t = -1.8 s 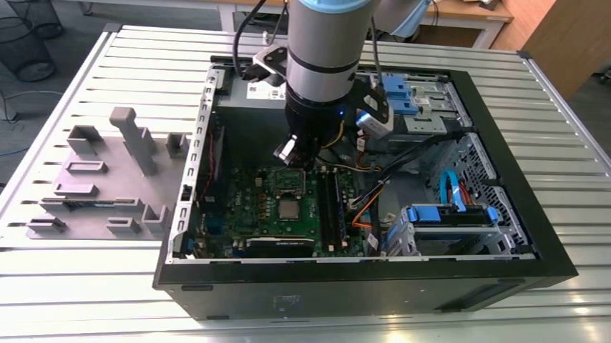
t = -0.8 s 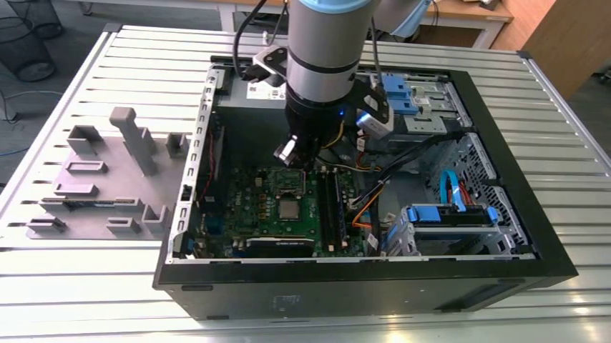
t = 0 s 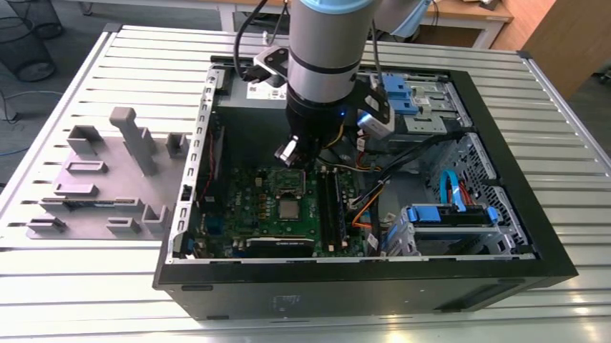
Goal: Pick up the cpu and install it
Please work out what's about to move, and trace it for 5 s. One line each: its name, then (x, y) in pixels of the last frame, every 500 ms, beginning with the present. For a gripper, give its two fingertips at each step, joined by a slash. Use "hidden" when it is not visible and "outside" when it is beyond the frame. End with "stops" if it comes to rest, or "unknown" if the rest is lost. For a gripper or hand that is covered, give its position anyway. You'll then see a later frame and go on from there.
metal CPU socket load plate: (289, 182) (289, 183) (289, 184) (289, 185) (289, 187) (289, 193) (289, 202) (288, 209) stops

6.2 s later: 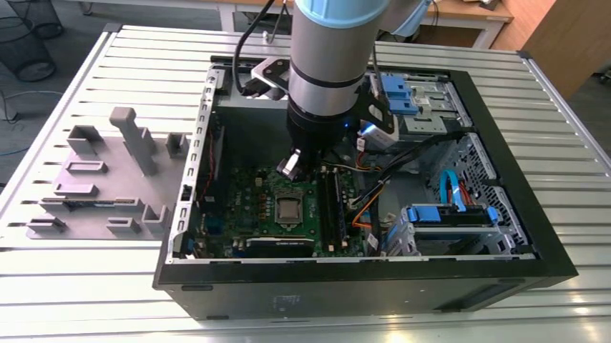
gripper: (311, 182)/(311, 182) (311, 188)/(311, 188) (308, 193)/(308, 193) (304, 194)/(303, 194) (302, 195)/(302, 195) (302, 195)/(301, 195) (302, 195)/(301, 195) (302, 193)/(301, 193) (302, 191)/(302, 191) stops

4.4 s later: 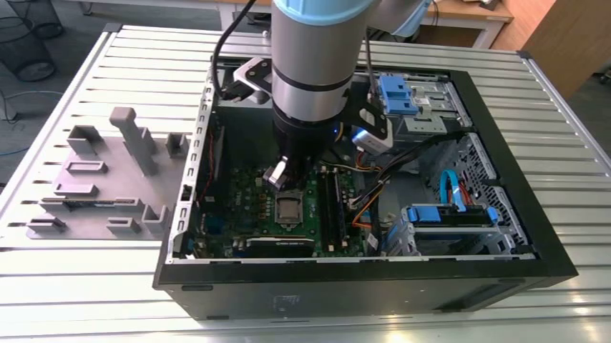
gripper: (302, 189)/(302, 189) (302, 188)/(302, 188) (302, 187)/(302, 187) (302, 185)/(302, 185) (302, 185)/(302, 185) (302, 185)/(302, 185) (302, 184)/(302, 184) (302, 183)/(302, 183) (302, 181)/(302, 181) (302, 177)/(302, 178) (303, 175)/(303, 175)

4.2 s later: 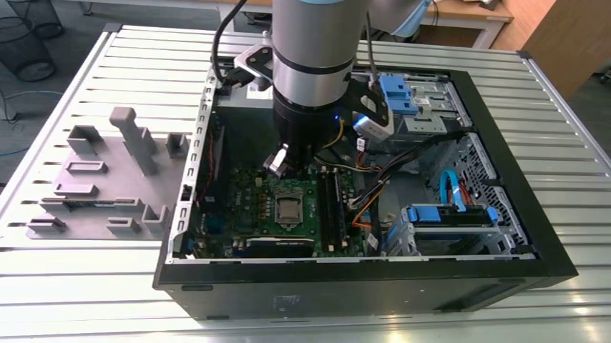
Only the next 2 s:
gripper: (302, 179)/(302, 180) (302, 176)/(302, 177) (303, 174)/(303, 174) (305, 170)/(305, 171) (308, 168)/(308, 168)

